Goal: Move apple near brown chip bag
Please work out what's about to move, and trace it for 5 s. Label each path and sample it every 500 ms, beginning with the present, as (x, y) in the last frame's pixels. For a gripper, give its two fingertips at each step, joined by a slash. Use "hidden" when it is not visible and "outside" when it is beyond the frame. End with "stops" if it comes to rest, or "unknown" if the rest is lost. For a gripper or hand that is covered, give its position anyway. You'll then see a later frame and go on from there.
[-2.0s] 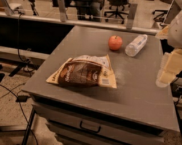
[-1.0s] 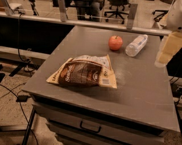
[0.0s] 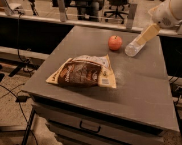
red apple: (115, 43) (115, 43) (115, 43) (115, 43) (115, 43) (115, 43) (115, 43) (115, 43) (115, 43) (114, 41) (121, 35)
robot gripper: (135, 44)/(149, 12) (130, 40)/(147, 11) (125, 37)/(144, 9) (119, 34)/(140, 9) (111, 32)/(134, 11) (109, 38)/(130, 18) (108, 44)/(128, 25) (109, 48)/(124, 31) (109, 47)/(117, 38) (110, 44)/(116, 36) (117, 38)/(123, 29)

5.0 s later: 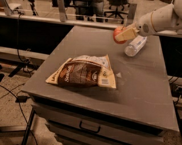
red apple: (121, 35) (120, 38) (121, 39) (130, 43) (133, 55) (131, 68) (125, 76) (128, 77) (130, 77) (129, 78) (129, 78)
robot gripper: (117, 38)/(123, 29) (116, 41)/(122, 32) (117, 42)/(124, 32) (126, 48)/(132, 35) (131, 60)/(136, 46) (130, 74)/(134, 58) (123, 82)/(128, 66) (126, 84)/(130, 67) (127, 84)/(132, 67) (129, 92)/(138, 61) (130, 95)/(141, 58)

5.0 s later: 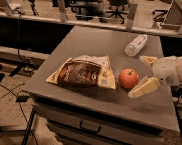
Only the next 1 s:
robot gripper: (130, 95)/(141, 58) (138, 98)/(155, 59) (148, 105)/(175, 63)

